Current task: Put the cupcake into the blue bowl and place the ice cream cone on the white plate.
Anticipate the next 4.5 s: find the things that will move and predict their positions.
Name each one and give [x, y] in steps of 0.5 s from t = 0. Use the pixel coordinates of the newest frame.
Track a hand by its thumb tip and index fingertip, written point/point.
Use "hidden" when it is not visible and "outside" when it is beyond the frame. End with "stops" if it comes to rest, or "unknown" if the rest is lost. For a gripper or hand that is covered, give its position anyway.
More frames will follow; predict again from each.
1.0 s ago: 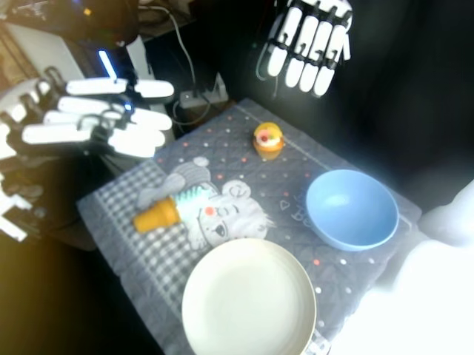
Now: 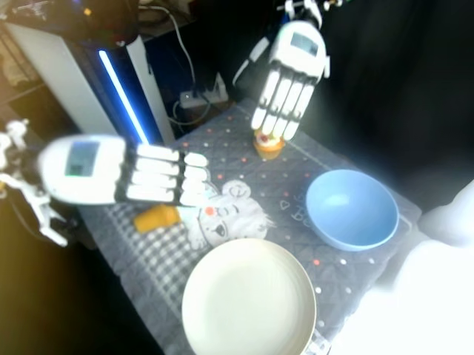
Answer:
toy cupcake with yellow top: [268, 141] [268, 141] [268, 141] [269, 136] [270, 132] [286, 109] [334, 106] [346, 152] [352, 184] [335, 214]
mint ice cream cone: [175, 209] [175, 209] [175, 209] [170, 209] [167, 208] [170, 190] [247, 274] stops
left robot hand: [161, 164]/[206, 161] [164, 175]/[208, 175] [166, 186]/[210, 190] [169, 196]/[201, 196] [170, 200]/[193, 196] [159, 176]/[180, 166] [218, 207]/[245, 192] [217, 220]/[247, 212] [210, 208]/[247, 200] [204, 196]/[244, 189]
right robot hand: [235, 83]/[255, 127] [236, 94]/[255, 141] [237, 105]/[255, 154] [249, 116]/[256, 150] [257, 121]/[257, 142] [267, 97]/[270, 110] [307, 102]/[326, 112] [320, 142]/[345, 164] [329, 146]/[363, 180] [310, 141]/[352, 172]

